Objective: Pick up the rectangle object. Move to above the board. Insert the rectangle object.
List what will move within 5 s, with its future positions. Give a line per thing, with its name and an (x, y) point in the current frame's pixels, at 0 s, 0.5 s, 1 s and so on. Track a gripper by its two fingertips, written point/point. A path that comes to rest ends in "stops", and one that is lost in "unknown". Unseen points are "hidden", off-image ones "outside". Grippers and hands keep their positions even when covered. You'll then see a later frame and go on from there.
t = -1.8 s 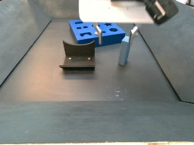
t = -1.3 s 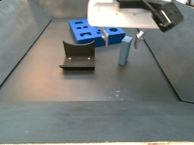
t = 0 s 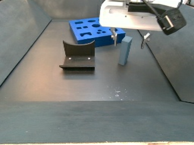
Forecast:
light blue rectangular block: (125, 51) (126, 51) (127, 51) (127, 51) (126, 50) (125, 49) (127, 39) (130, 26) (133, 14) (135, 6) (136, 1)
robot gripper: (115, 46)/(142, 49) (118, 49)/(138, 51) (120, 52)/(134, 54) (122, 54)/(131, 56) (121, 54)/(130, 56) (120, 53)/(129, 55) (121, 43)/(131, 45) (123, 31)/(134, 32) (125, 21)/(136, 22) outside outside

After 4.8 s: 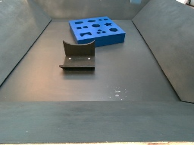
light blue rectangular block: (136, 1) hidden hidden (110, 1) (110, 1) (110, 2) (110, 3) (109, 4) hidden hidden hidden

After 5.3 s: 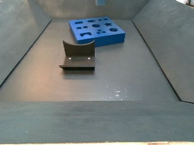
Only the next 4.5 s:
light blue rectangular block: (100, 2) (97, 2) (94, 3) (88, 3) (84, 3) (81, 4) (78, 4) (75, 7) (77, 10) (77, 10)
robot gripper: outside outside (93, 0)/(96, 1) (87, 0)/(89, 1) (84, 1)/(86, 3) (80, 2)/(82, 4) (77, 3)/(79, 5) (75, 8)/(77, 10) (77, 14)/(79, 16) (77, 14)/(79, 16)

